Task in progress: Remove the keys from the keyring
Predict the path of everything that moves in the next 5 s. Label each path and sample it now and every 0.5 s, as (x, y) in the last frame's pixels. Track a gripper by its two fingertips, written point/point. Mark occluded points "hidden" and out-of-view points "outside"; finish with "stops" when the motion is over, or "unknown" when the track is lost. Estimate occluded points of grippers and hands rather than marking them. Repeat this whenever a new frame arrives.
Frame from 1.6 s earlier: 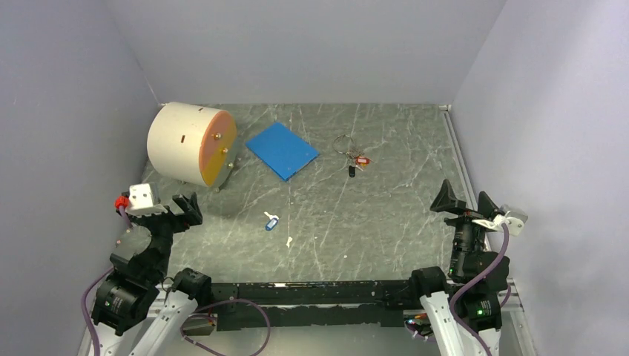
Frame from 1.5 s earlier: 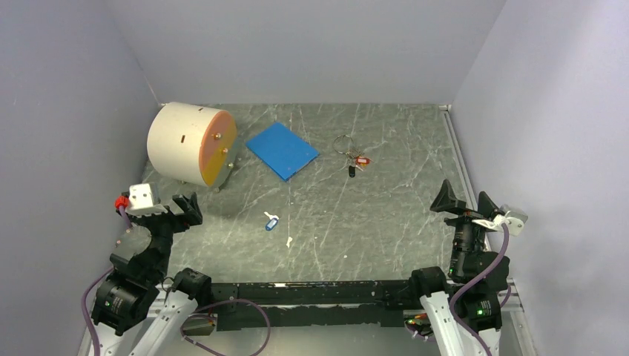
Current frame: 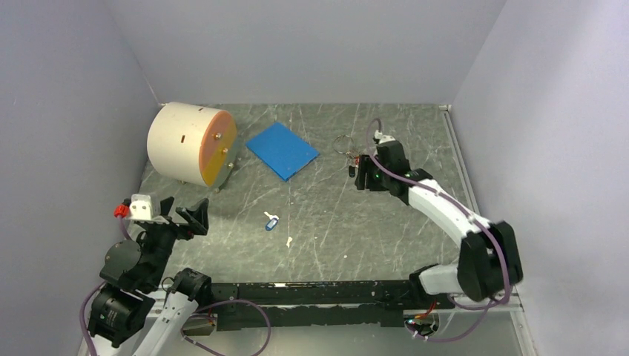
metal keyring with red and black tagged keys: (352, 156) (352, 156) (352, 161) (351, 181) (350, 201) (348, 206) stops
robot's left gripper: (173, 196)/(206, 197) (172, 197)/(205, 198) (174, 195)/(206, 196) (194, 193)/(225, 197) (232, 198)/(254, 204) (259, 203)/(276, 206) (296, 215)/(314, 222) (317, 214)/(337, 225) (312, 218)/(332, 229) stops
robot's right gripper: (357, 182)/(373, 182) (347, 162)/(354, 162) (350, 164)/(351, 164) (356, 187)/(356, 187) (342, 215)/(343, 215) (340, 208)/(345, 208) (345, 213)/(351, 213) (346, 211)/(352, 211) (340, 207)/(345, 206) (345, 206)/(348, 206) (353, 204)/(363, 204)

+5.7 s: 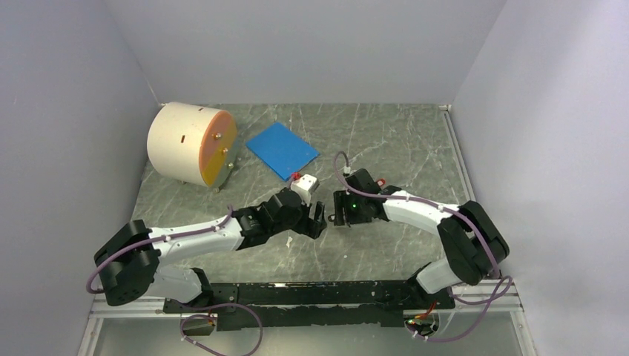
metal keyring with red and black tagged keys: (352, 207) (352, 205) (353, 204) (353, 204) (353, 204) (353, 204) (351, 204) (347, 206) (342, 215) (337, 226) (336, 230)
robot's left gripper: (305, 213)/(325, 224) (300, 211)/(322, 221) (305, 213)/(324, 225) (320, 204)/(335, 219) (336, 203)/(345, 218) (340, 201)/(346, 211) (341, 212)/(341, 212) (334, 205)/(334, 205) (331, 208)/(331, 208) (332, 213)/(332, 213) (329, 214)/(329, 214)
robot's right gripper: (335, 223)/(351, 221) (312, 213)/(327, 210) (344, 195)/(352, 195) (350, 200)/(355, 200) (349, 201)/(351, 201) (347, 202)/(349, 202) (347, 204)/(349, 204) (342, 191)/(354, 190) (339, 193)/(352, 190) (332, 205)/(340, 201) (331, 212)/(337, 209)

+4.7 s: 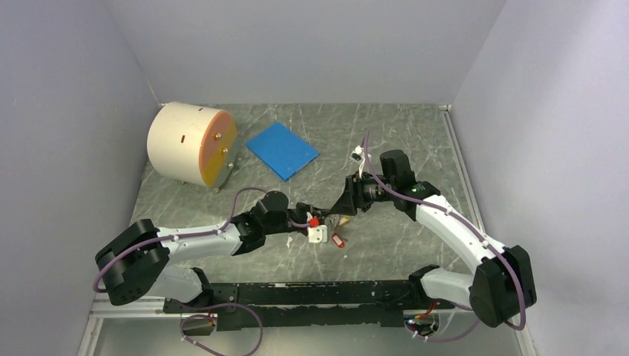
metal keyring with red and black tagged keys: (336, 229) (335, 230) (335, 231) (333, 231) (331, 230) (329, 228) (329, 231) (328, 233) (323, 234) (323, 232) (327, 226)
yellow tagged key: (343, 222) (343, 223) (342, 223) (341, 224) (339, 224) (336, 224) (334, 228) (332, 232) (324, 235) (324, 233) (327, 227)
robot's left gripper: (331, 212)/(331, 212) (329, 215)/(329, 215) (329, 212)/(329, 212) (326, 213)/(326, 213) (322, 207)/(322, 207) (321, 214)/(321, 214) (321, 218)/(321, 218) (322, 221)/(322, 221) (321, 222)/(321, 222) (322, 218)/(322, 218) (322, 212)/(322, 212)
robot's right gripper: (331, 210)/(338, 206) (330, 213)/(335, 210) (329, 214)/(331, 212) (328, 215)/(331, 213) (327, 218)/(331, 215) (328, 211)/(335, 203) (324, 225)/(327, 213) (323, 224)/(324, 217) (323, 223)/(323, 220) (323, 220)/(325, 216) (330, 206)/(339, 199)

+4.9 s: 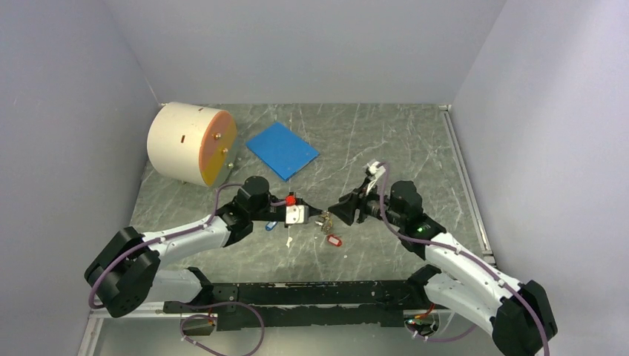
metal keyring with red and black tagged keys: (327, 226) (327, 223) (326, 219) (326, 212) (330, 209) (332, 208) (332, 210) stops
yellow tagged key: (327, 227) (328, 223) (327, 222) (325, 218) (330, 214) (332, 212) (333, 215) (334, 216) (335, 217) (335, 219) (330, 220)
robot's left gripper: (322, 213)/(322, 213) (323, 207)/(323, 207) (323, 203)/(323, 203) (324, 200)/(324, 200) (321, 195)/(323, 202) (321, 191)/(324, 205) (326, 197)/(328, 207) (329, 199)/(330, 203) stops
robot's right gripper: (329, 208)/(338, 199) (327, 204)/(336, 204) (324, 201)/(329, 201) (325, 197)/(326, 197) (329, 195)/(330, 195) (332, 197)/(333, 197) (331, 196)/(332, 196) (330, 197)/(331, 197) (333, 196)/(334, 196) stops

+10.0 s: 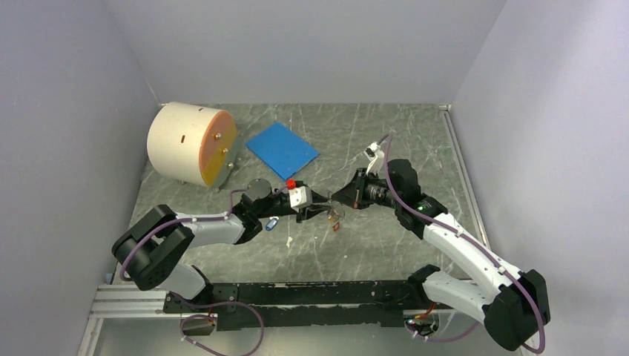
metal keyring with red and black tagged keys: (336, 213) (337, 210) (335, 209) (336, 209) (336, 209) (337, 208) (337, 207) (337, 205) (335, 205) (329, 205) (327, 222)
yellow tagged key: (334, 219) (336, 214) (335, 212) (336, 212) (336, 212) (337, 211) (337, 210) (337, 209) (334, 209) (325, 211) (337, 243)
robot's left gripper: (331, 201)/(332, 207) (328, 191)/(330, 202) (327, 192)/(329, 201) (329, 196)/(332, 198) (333, 203)/(337, 203) (327, 200)/(331, 197) (332, 200)/(335, 197) (335, 195)/(336, 194) (334, 191)/(334, 191) (329, 197)/(329, 197) (323, 201)/(323, 201)
robot's right gripper: (334, 195)/(334, 195) (336, 194)/(337, 194) (337, 194)/(337, 194) (337, 194)/(337, 194) (337, 195)/(337, 195) (337, 195)/(338, 195) (338, 195)/(338, 194) (339, 192)/(340, 192) (338, 194)/(339, 192) (342, 191)/(350, 184) (341, 189)/(352, 182)

